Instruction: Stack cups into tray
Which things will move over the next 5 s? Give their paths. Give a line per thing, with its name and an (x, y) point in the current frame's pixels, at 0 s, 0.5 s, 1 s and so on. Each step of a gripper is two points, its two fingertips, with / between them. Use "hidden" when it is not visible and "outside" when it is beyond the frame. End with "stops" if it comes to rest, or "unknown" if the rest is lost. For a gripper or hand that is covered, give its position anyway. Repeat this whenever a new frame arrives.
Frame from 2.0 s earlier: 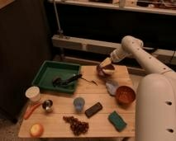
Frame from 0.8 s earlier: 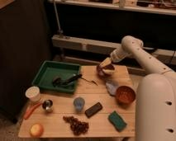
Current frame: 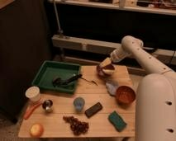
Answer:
robot's right gripper: (100, 66)/(111, 61) (100, 66)/(111, 61) (100, 66)/(111, 61) (100, 66)/(111, 61) (98, 70)/(108, 61) (90, 81)/(97, 68) (77, 95)/(81, 77) (71, 102)/(68, 83) (71, 104)/(67, 85) (76, 103)/(74, 85) (80, 102)/(79, 85)

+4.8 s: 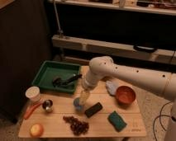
blue plastic cup: (79, 105) (79, 105) (79, 105) (79, 105) (79, 105) (78, 104) (75, 99) (62, 91) (53, 90) (48, 93) (46, 98)
robot's right gripper: (79, 102)/(78, 85) (79, 101)/(80, 85) (78, 101)/(79, 87) (78, 100)/(79, 89) (78, 103)/(78, 92) (76, 99)/(76, 96) (72, 93)/(72, 92) (62, 84)/(62, 83) (49, 82)/(49, 81) (46, 87)/(45, 86) (43, 92)/(43, 91)

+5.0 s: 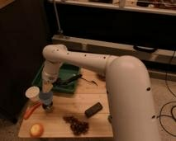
blue plastic cup: (46, 98) (46, 101) (46, 102) (46, 102) stops
robot's right gripper: (43, 92)/(43, 91) (42, 95)/(42, 94) (42, 97)/(42, 96) (42, 100)/(41, 94) (44, 103)/(41, 89) (45, 103)/(42, 88) (47, 99)/(43, 84) (51, 105)/(47, 89) (55, 111)/(51, 94) (56, 112)/(51, 96) (52, 112)/(48, 96)

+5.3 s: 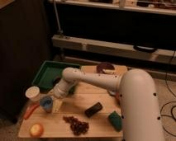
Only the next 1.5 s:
blue plastic cup: (47, 103) (47, 103) (46, 102) (47, 99)
small metal cup: (48, 106) (48, 106) (47, 105) (48, 102)
robot's right gripper: (51, 112)/(46, 97) (49, 112)/(44, 98) (47, 108)/(45, 104) (49, 102)/(49, 101)

